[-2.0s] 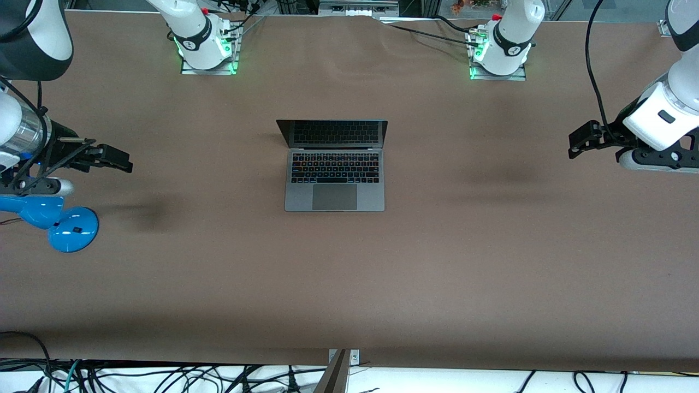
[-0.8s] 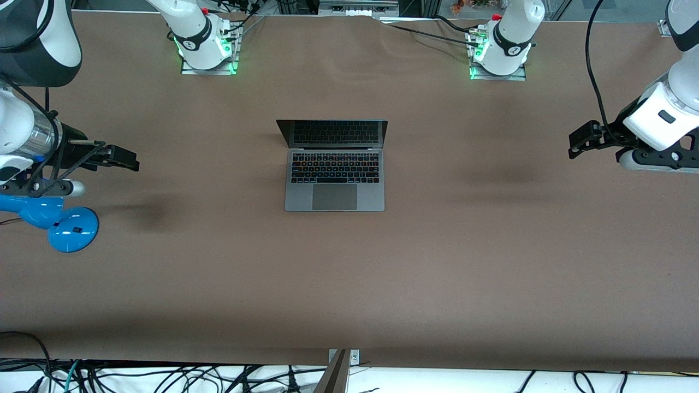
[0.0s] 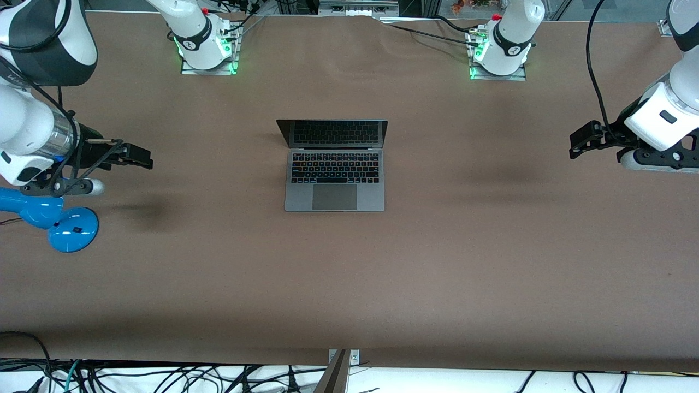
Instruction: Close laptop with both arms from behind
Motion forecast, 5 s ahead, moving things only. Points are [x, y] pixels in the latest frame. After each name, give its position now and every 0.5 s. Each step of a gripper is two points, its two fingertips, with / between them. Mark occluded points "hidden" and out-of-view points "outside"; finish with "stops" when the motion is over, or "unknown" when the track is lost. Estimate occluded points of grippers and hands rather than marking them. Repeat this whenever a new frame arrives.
robot's left gripper: [572, 155]/[616, 158] [572, 155]/[616, 158] [568, 158]/[611, 160] [540, 170]/[581, 174] [497, 161]/[536, 166] [439, 133]/[455, 131] [416, 117]/[416, 117] [394, 103]/[394, 103] [381, 106]/[382, 106] [373, 121]/[373, 121] [379, 134]/[380, 134]
robot's right gripper: [112, 166]/[150, 165] [125, 165]/[163, 162] [190, 148]/[228, 145] [246, 128]/[270, 129] [269, 106]/[284, 107] [282, 93]/[284, 93] [287, 96]/[288, 96] [294, 107]/[295, 107] [299, 116]/[300, 116] [300, 122]/[301, 122] [304, 137]/[305, 137]

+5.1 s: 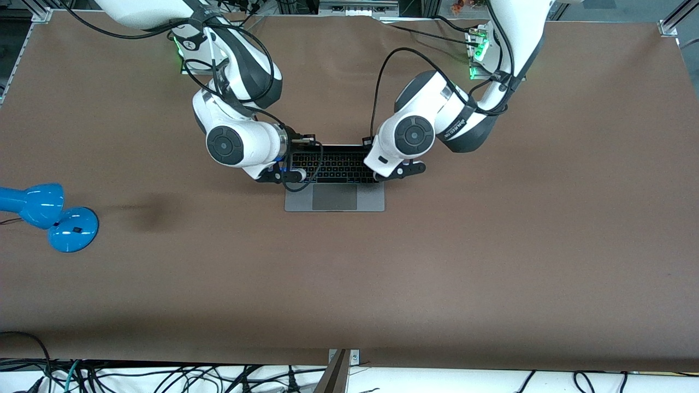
robot's left gripper: [381, 140]/[381, 140] [382, 152]/[382, 152] [381, 164]/[381, 164] [381, 178]/[382, 178] [383, 184]/[383, 183] [382, 188]/[383, 187] [381, 190]/[381, 190] [379, 192]/[380, 192] [378, 193]/[379, 193] [371, 201]/[391, 194] [396, 194]/[428, 185]
robot's right gripper: [304, 139]/[305, 139] [297, 150]/[298, 150] [296, 161]/[297, 161] [295, 169]/[296, 169] [292, 180]/[293, 180] [294, 184]/[295, 184] [294, 187]/[295, 187] [295, 187]/[296, 187] [297, 190]/[298, 190] [275, 198]/[290, 196] [195, 184]/[229, 183]

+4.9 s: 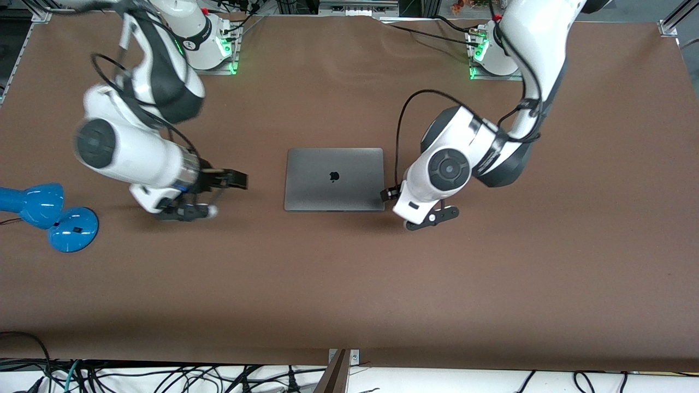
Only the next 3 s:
robot's left gripper: [391, 196]/[422, 186] [453, 179]/[490, 172] [510, 142]/[551, 137] [513, 129]/[552, 128] [546, 124]/[585, 125] [548, 122]/[590, 125] [551, 126]/[592, 128]
robot's right gripper: [211, 187]/[244, 185] [113, 168]/[153, 173] [77, 164]/[118, 169] [82, 155]/[123, 159] [79, 146]/[121, 150] [76, 136]/[118, 139] [78, 133]/[121, 136]

